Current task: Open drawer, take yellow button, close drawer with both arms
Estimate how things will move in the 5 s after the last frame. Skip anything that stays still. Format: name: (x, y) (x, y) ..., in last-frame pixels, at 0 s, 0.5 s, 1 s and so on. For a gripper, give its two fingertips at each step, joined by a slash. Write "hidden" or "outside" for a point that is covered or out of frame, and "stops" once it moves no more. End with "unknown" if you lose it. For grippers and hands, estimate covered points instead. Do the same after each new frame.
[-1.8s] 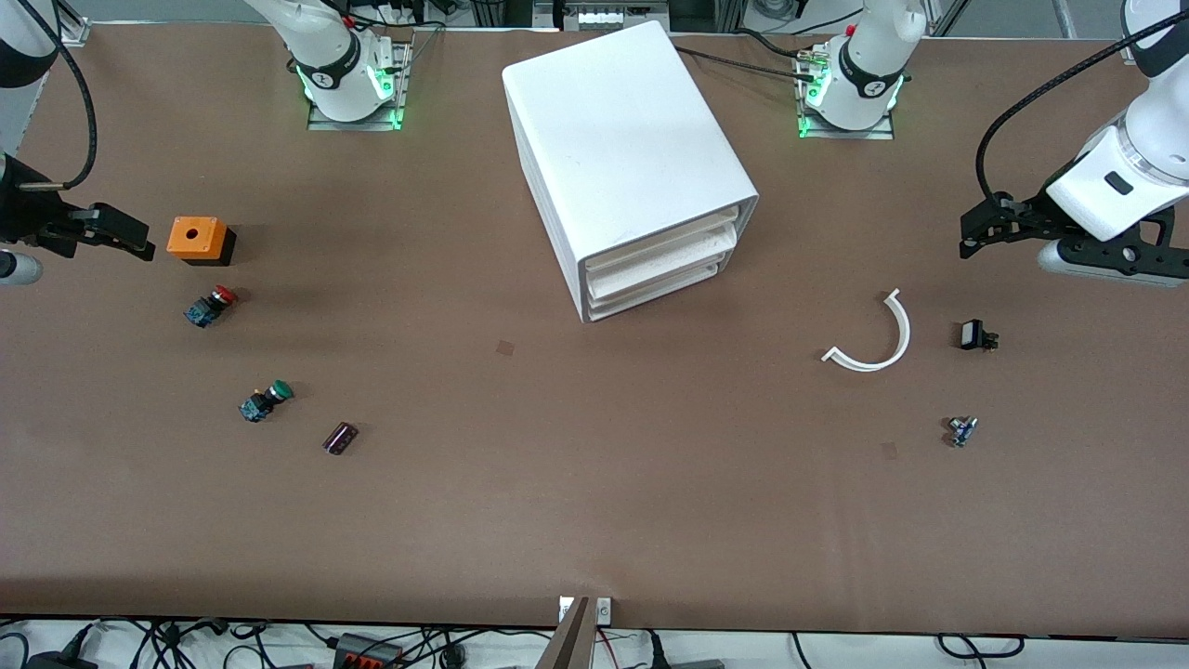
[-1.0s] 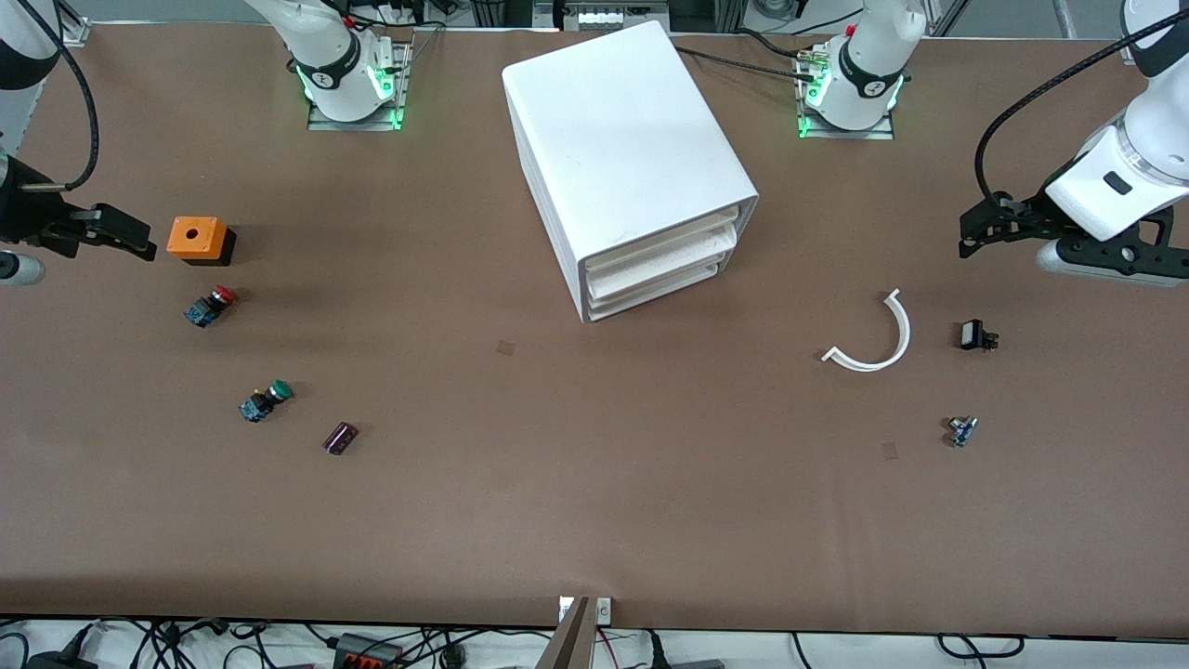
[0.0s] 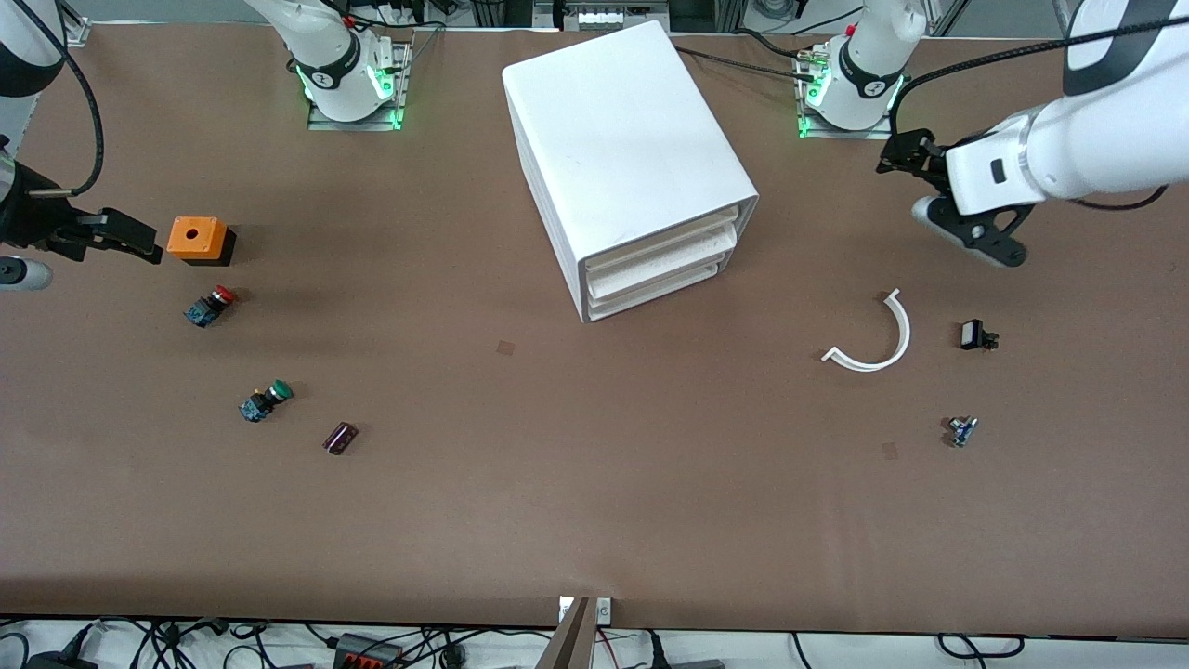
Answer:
white drawer: (643, 197) (643, 197) (643, 197) (643, 197) (643, 197) (643, 197) (652, 215) (671, 250) (680, 267) stops
yellow push button: hidden hidden hidden hidden hidden hidden (661, 242) (677, 272) (687, 289) stops
robot's left gripper: (880, 168)/(934, 200) (784, 208)/(810, 241) (739, 250)/(749, 276) (702, 229)/(703, 248) (692, 218)/(693, 233) (689, 220)/(689, 225) (700, 247)/(700, 251) (724, 302)/(725, 306) (734, 314)/(735, 325) (782, 318)/(787, 349) (826, 320)/(850, 349)
robot's right gripper: (86, 255)/(157, 257) (132, 272)/(199, 270) (192, 285)/(260, 275) (248, 299)/(312, 287) (302, 317)/(365, 302) (395, 317)/(458, 308) (460, 329)/(522, 328) (555, 337)/(618, 331) (613, 313)/(676, 298) (647, 297)/(708, 279) (660, 305)/(718, 286)

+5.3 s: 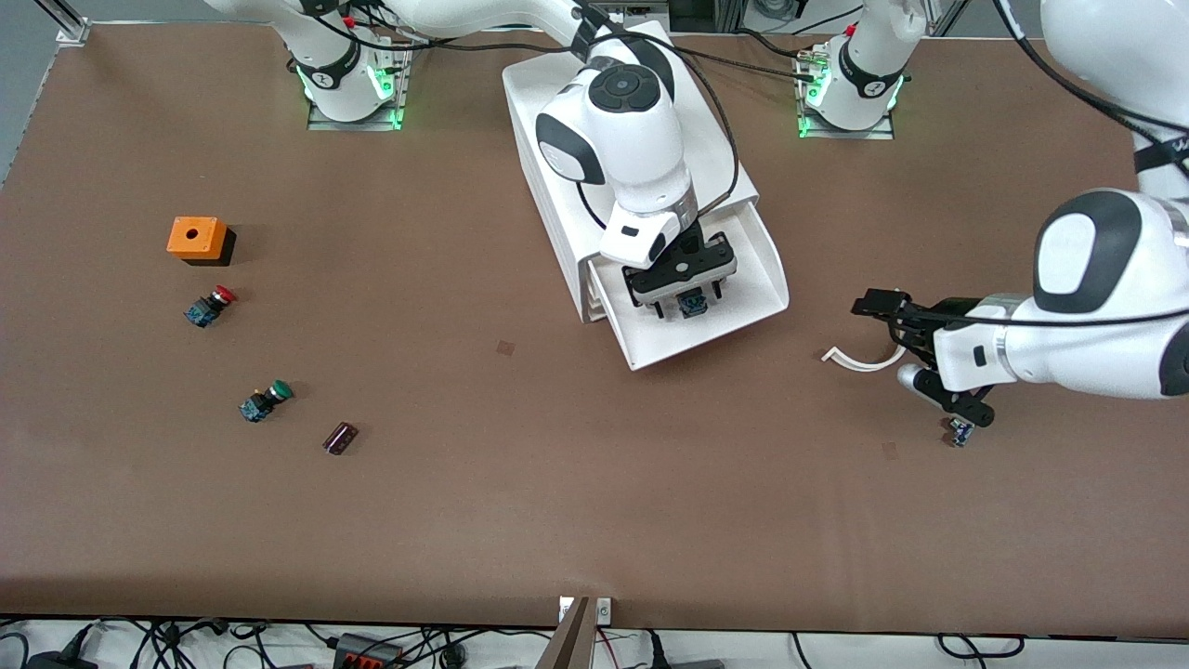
white drawer: (682, 269) (682, 269) (682, 269) (682, 269) (682, 269) (682, 269) (682, 269) (682, 269) (674, 254) (660, 229) (646, 203)
yellow push button: (689, 292) (689, 292) (693, 292) (700, 293) (706, 294) hidden hidden (390, 374) (391, 371) stops
robot's left gripper: (855, 307)/(900, 335) (924, 323)/(989, 348) (927, 342)/(995, 343) (922, 343)/(990, 344) (916, 343)/(984, 344) (861, 351)/(921, 339) (757, 381)/(810, 362) (698, 359)/(749, 337) (681, 330)/(733, 311) (653, 278)/(706, 260) (648, 269)/(701, 252)
robot's right gripper: (661, 315)/(715, 296) (669, 315)/(716, 299) (676, 311)/(717, 297) (686, 310)/(711, 301) (696, 314)/(723, 304) (578, 365)/(608, 360) (420, 401)/(448, 401) (368, 396)/(392, 396) (378, 382)/(400, 381) (378, 373)/(400, 372) (347, 377)/(396, 375)

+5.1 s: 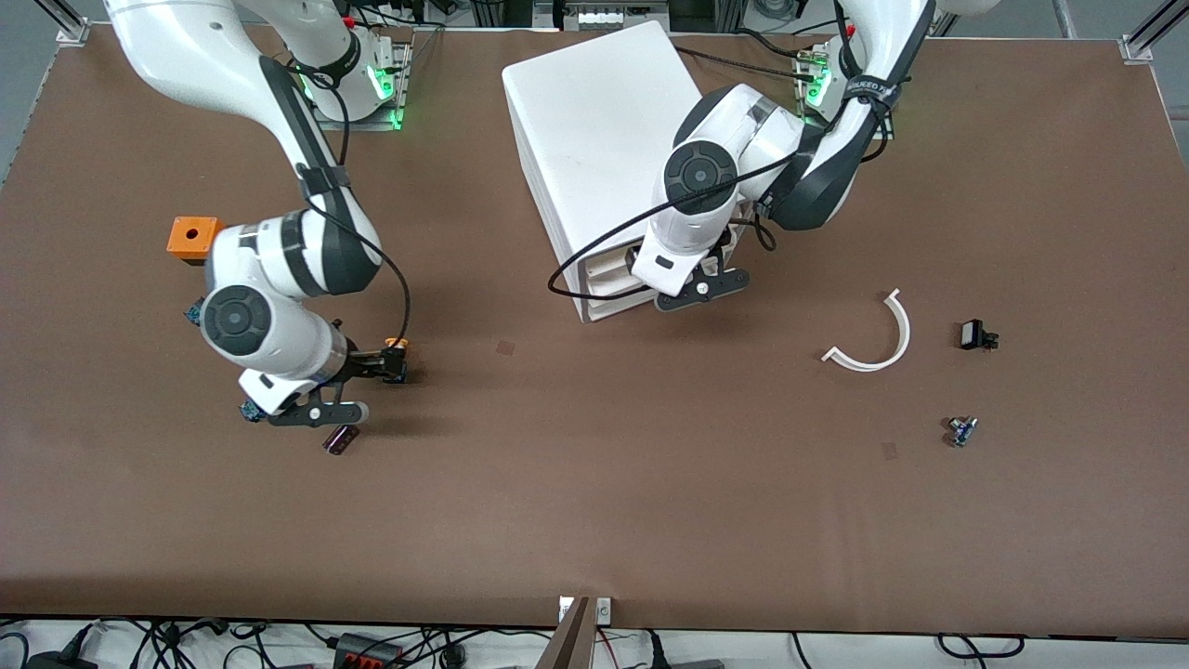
robot's left gripper: (647, 266)/(700, 250) (651, 269)/(705, 253) (721, 300)/(783, 285) (866, 298)/(939, 292) (982, 244)/(1058, 246) (957, 228)/(1030, 234) (958, 226)/(1031, 235) stops
robot's right gripper: (334, 375)/(388, 374) (264, 370)/(326, 371) (169, 343)/(240, 350) (50, 318)/(122, 332) (21, 288)/(93, 297) (32, 285)/(106, 294) (56, 255)/(126, 262) (65, 249)/(134, 255) stops

